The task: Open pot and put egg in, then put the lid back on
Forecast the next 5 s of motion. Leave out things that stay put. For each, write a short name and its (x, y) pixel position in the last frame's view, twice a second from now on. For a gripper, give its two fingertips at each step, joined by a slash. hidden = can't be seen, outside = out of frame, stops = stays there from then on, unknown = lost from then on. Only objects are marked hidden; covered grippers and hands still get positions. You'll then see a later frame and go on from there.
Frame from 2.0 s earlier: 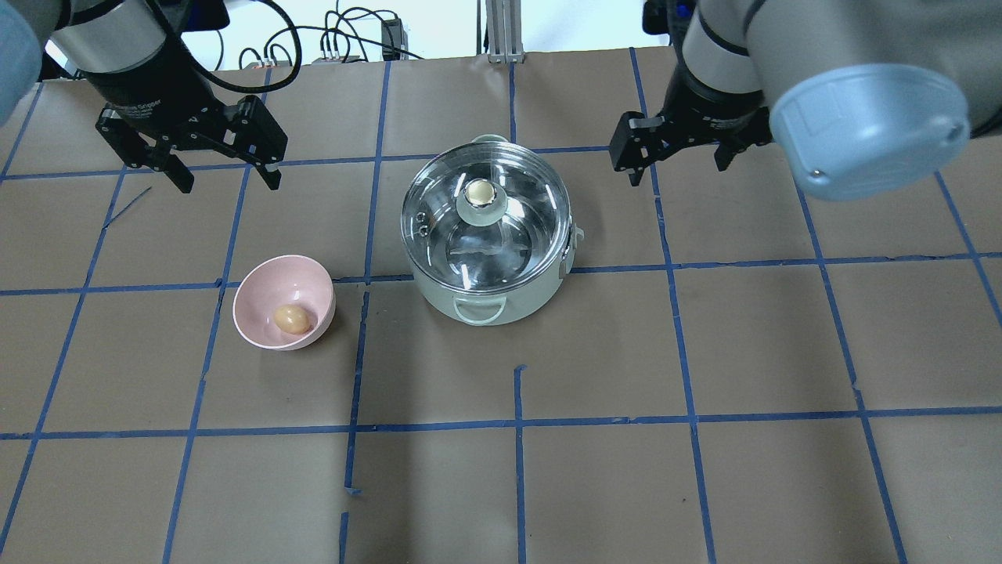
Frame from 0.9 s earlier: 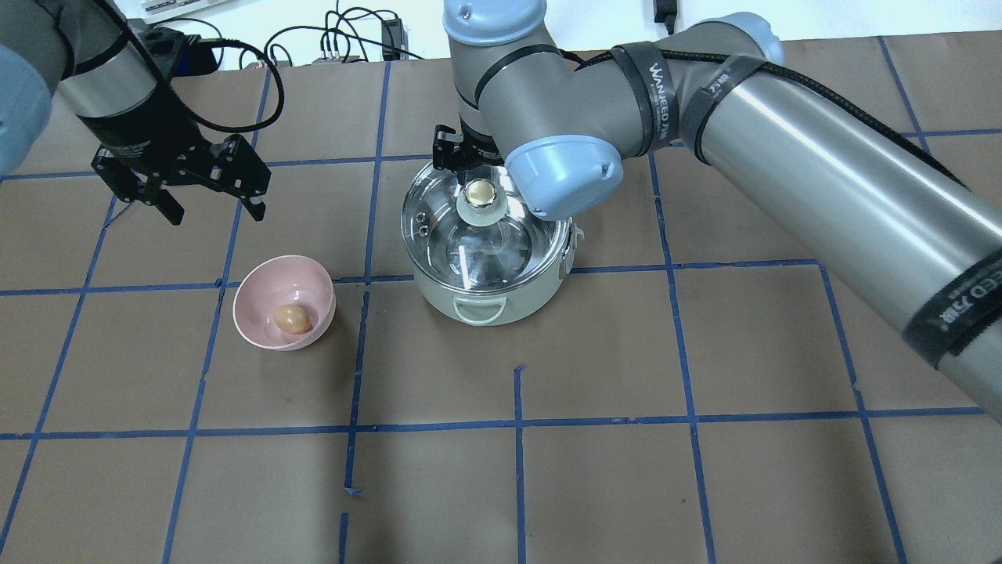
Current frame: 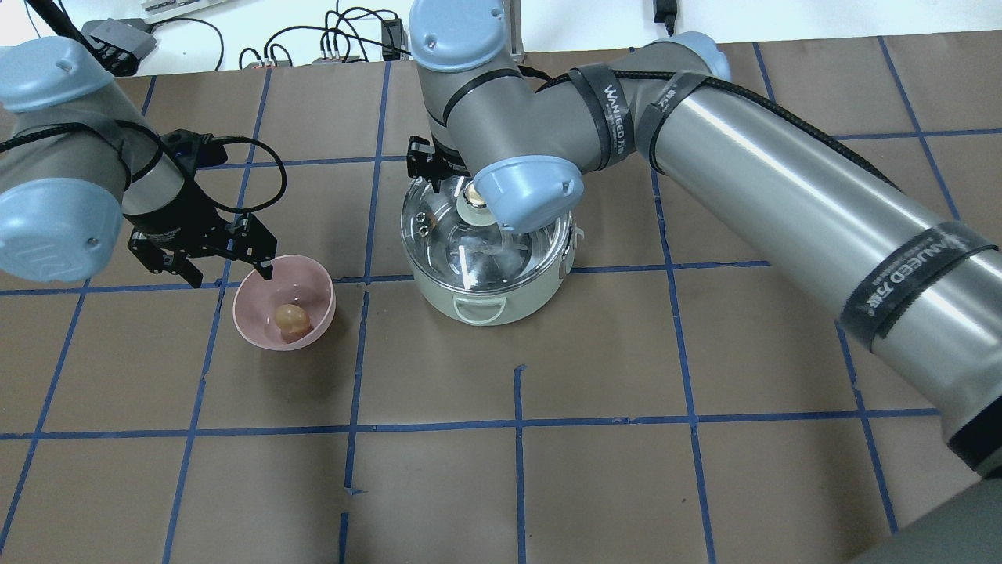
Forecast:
glass pot lid: (485, 216) (481, 216) (514, 198) (553, 176) (607, 170) (671, 175) (695, 181) (694, 187) (694, 191) stops
robot's left gripper: (204, 283)/(269, 274) (218, 293)/(281, 280) (230, 301)/(290, 274) (245, 304)/(297, 268) (263, 320)/(306, 280) (269, 331)/(309, 289) (272, 333)/(311, 290) (282, 333)/(317, 288) (282, 333)/(317, 289) (286, 330)/(316, 293) (294, 322)/(312, 300)
robot's right gripper: (438, 183)/(500, 192) (437, 191)/(493, 198) (450, 185)/(485, 190) (495, 149)/(533, 153) (628, 131)/(672, 133) (672, 139)/(719, 142) (674, 148)/(721, 151) (674, 151)/(720, 154) (672, 156)/(718, 159) stops

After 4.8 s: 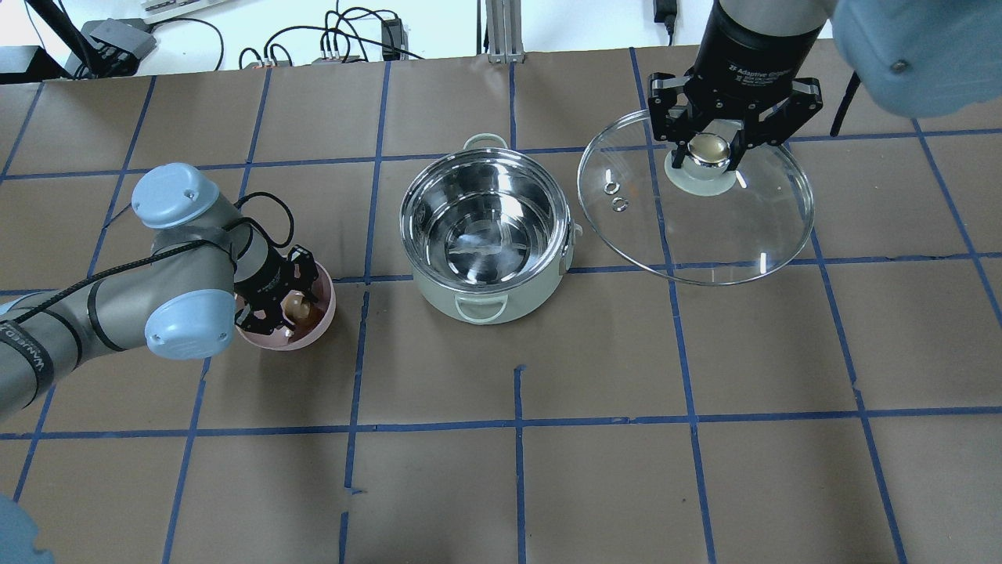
glass pot lid: (697, 196) (693, 200) (690, 201) (692, 201) (692, 202) (691, 201) (677, 198) (643, 191) (609, 183) (555, 194) (496, 210)
brown egg: (296, 309) (297, 306) (293, 254) (334, 198) (384, 190) (423, 201) (445, 225) (455, 248) (464, 271) stops
robot's left gripper: (293, 325)/(313, 299) (294, 319)/(311, 297) (283, 273)/(301, 251) (324, 211)/(345, 190) (376, 192)/(400, 172) (413, 209)/(438, 190) (432, 231)/(456, 214) (417, 220)/(452, 199) (363, 178)/(405, 151) (230, 202)/(287, 174) (191, 209)/(264, 197)
robot's right gripper: (674, 159)/(720, 162) (671, 163)/(717, 166) (668, 164)/(714, 166) (669, 164)/(715, 167) (671, 164)/(717, 166) (669, 165)/(715, 167) (667, 166)/(713, 168) (670, 165)/(716, 167) (617, 152)/(659, 157) (507, 169)/(545, 175) (472, 183)/(508, 189)

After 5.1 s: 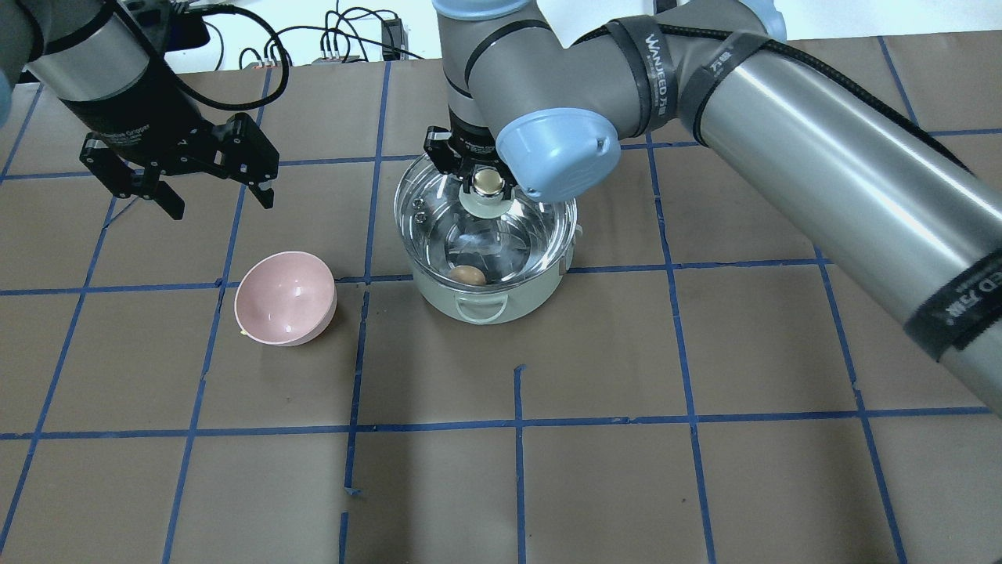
robot's right gripper: (468, 184)/(504, 189) (463, 189)/(497, 194) (460, 183)/(494, 188) (462, 180)/(496, 185) (463, 178)/(505, 184) (461, 173)/(508, 179) (461, 187)/(506, 193) (452, 189)/(497, 197) (442, 192)/(488, 199) (444, 171)/(491, 179) (549, 125)/(605, 134)

